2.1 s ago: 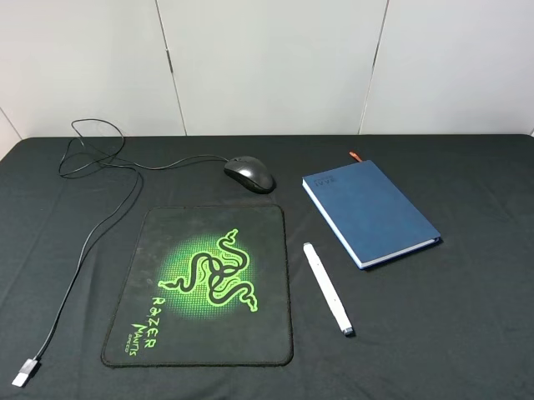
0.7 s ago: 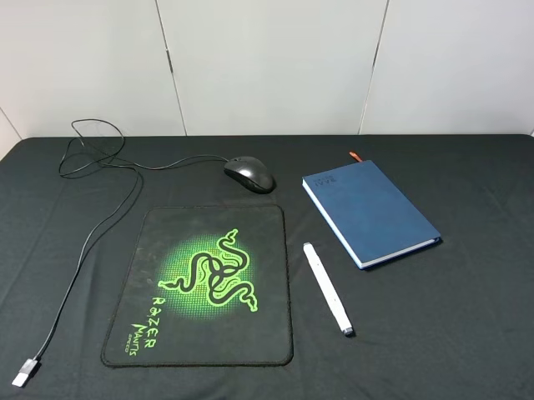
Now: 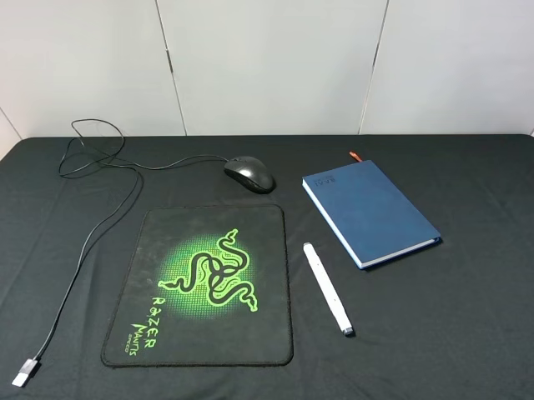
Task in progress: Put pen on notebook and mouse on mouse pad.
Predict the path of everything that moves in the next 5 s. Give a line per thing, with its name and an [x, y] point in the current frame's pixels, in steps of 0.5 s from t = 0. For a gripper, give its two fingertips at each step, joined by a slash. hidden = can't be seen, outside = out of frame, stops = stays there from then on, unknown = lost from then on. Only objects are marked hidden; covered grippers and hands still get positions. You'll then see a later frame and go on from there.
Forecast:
black wired mouse: [249, 174] [249, 174] [249, 174] [249, 174] [249, 174] [249, 174] [249, 174] [249, 174] [250, 174] [251, 163] [250, 150]
black robot gripper: outside [525, 107]/[522, 89] [414, 108]/[409, 95] [308, 122]/[301, 112] [263, 141]/[264, 129] [248, 163]/[260, 148] [237, 182]/[259, 164] [242, 191]/[263, 171] [244, 188]/[260, 170] [245, 178]/[260, 159] [245, 164]/[260, 146]

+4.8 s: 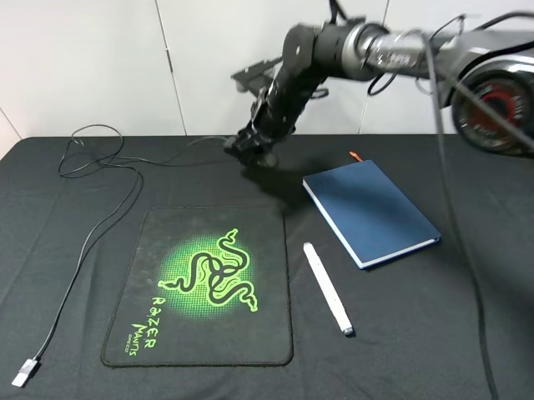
black wired mouse: [251, 151] [248, 151] [206, 173] [175, 195] [188, 239] [199, 253] [205, 260] stops
black robot gripper: [245, 165]/[260, 147] [243, 163]/[258, 145] [200, 188]/[217, 168] [170, 213]/[187, 189] [177, 259]/[201, 233] [191, 272]/[211, 247] [197, 286]/[222, 251] [193, 283]/[232, 240] [207, 281]/[253, 239] [240, 299]/[290, 259] [273, 317]/[326, 279]

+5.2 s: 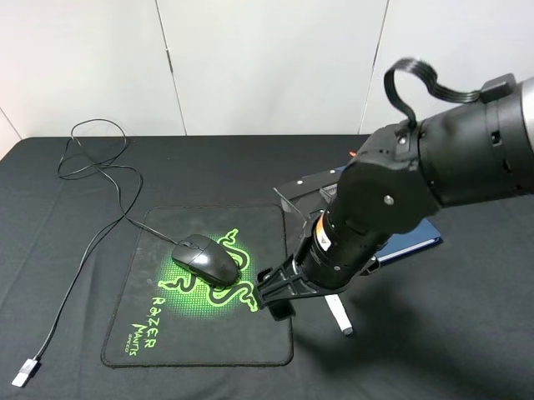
white marker pen: [329, 289] [329, 289] [329, 289] [329, 289] [327, 289] [327, 289] [328, 289] [334, 276] [350, 238] [365, 201] [368, 197]
black robot gripper: [281, 319]/[335, 283] [292, 293]/[351, 267] [306, 279]/[362, 258] [307, 290]/[360, 269] [300, 306]/[352, 285] [302, 310]/[346, 290] [317, 304]/[338, 292] [331, 287]/[343, 280] [346, 250]/[358, 242] [362, 212]/[373, 204] [365, 209]/[377, 200]

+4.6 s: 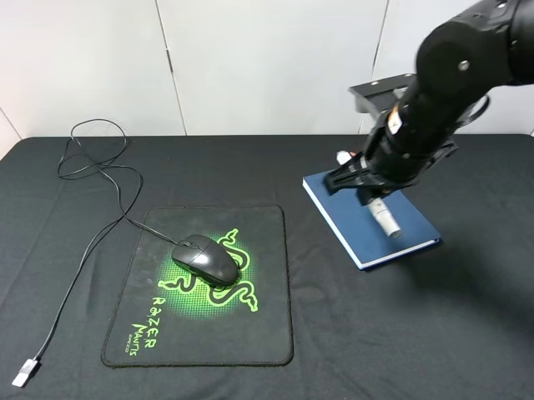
white marker pen: [368, 193] [368, 197] [368, 202] [368, 205] stops
black robot gripper: [365, 205]/[376, 197] [365, 210]/[377, 200] [366, 214]/[377, 204] [361, 213]/[382, 200] [352, 208]/[389, 189] [373, 194]/[426, 172] [414, 173]/[481, 150] [458, 175]/[516, 163] [501, 212]/[532, 208] outside outside

